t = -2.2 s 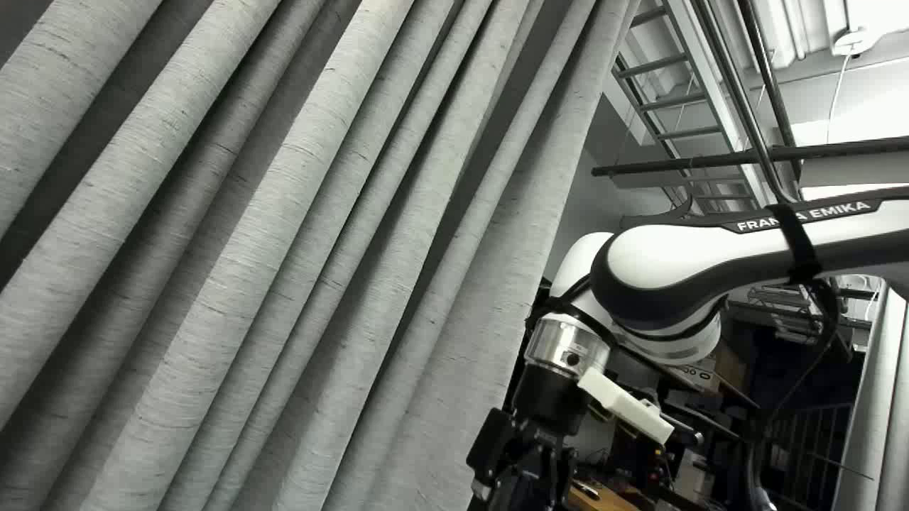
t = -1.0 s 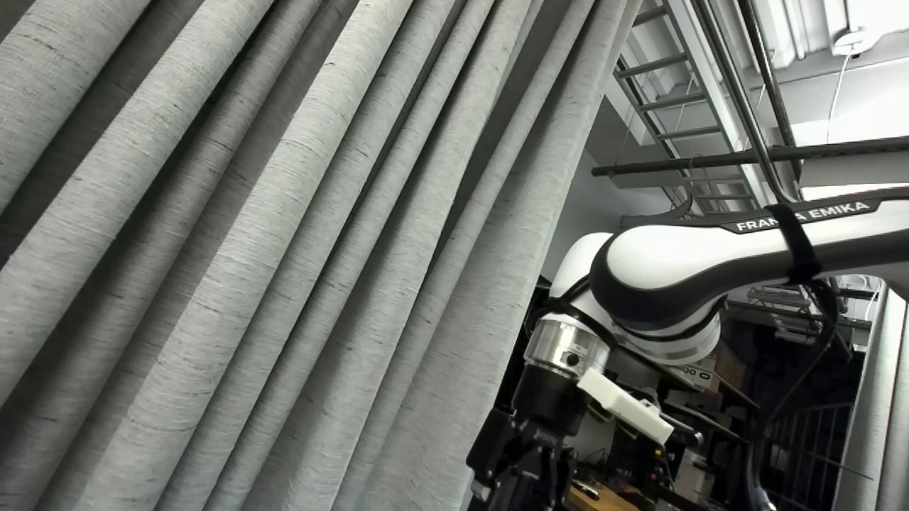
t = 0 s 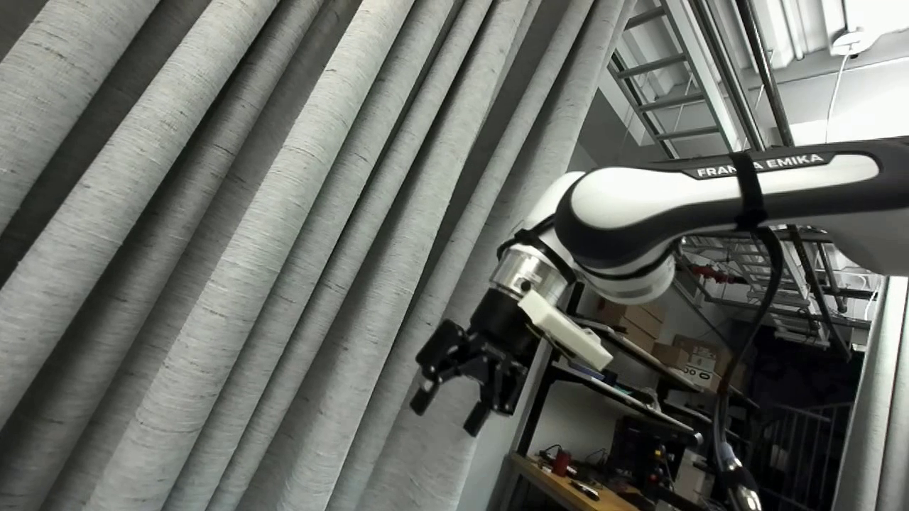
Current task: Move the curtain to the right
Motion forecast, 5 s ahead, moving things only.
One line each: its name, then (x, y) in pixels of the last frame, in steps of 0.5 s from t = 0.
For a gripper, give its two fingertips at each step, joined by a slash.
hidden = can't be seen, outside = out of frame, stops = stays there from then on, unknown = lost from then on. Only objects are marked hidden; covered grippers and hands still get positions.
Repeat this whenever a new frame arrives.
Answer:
gripper: (471, 431)/(422, 413) (436, 376)/(386, 354) (436, 376)/(386, 355) (473, 378)/(427, 359) (521, 382)/(478, 366) (536, 376)/(495, 363) (526, 334)/(489, 322) (514, 303)/(481, 288) (509, 284)/(488, 275) (506, 271)/(504, 270) (525, 275)/(524, 274)

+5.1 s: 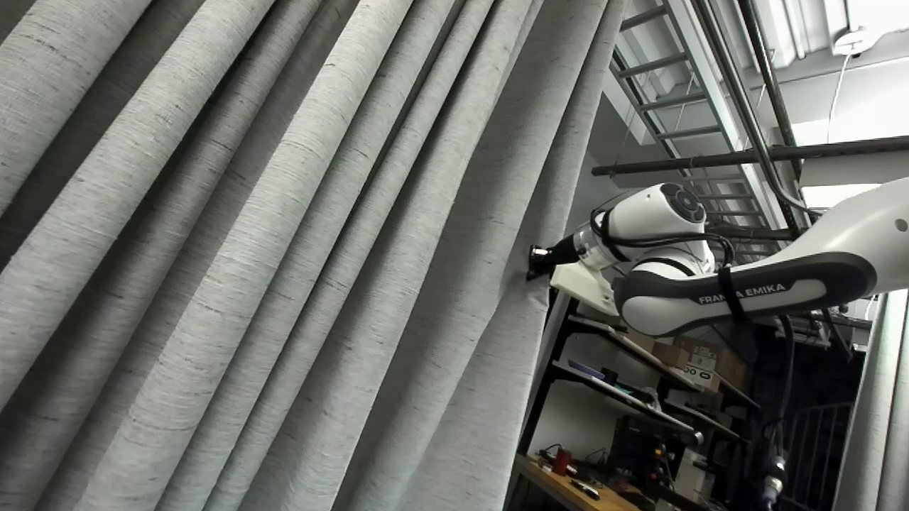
grey curtain: (286, 247) (304, 249) (323, 251) (333, 251) (331, 250) (321, 248) (331, 248) (362, 254) (360, 254) stops
gripper: (530, 277)/(529, 277) (575, 298)/(574, 298) (622, 310)/(621, 309) (677, 338)/(676, 337) (641, 333)/(640, 332) (600, 325)/(599, 325) (647, 336)/(646, 335) (726, 362)/(725, 362) (717, 361)/(716, 361) (689, 358)/(689, 358) (688, 358)/(687, 357)

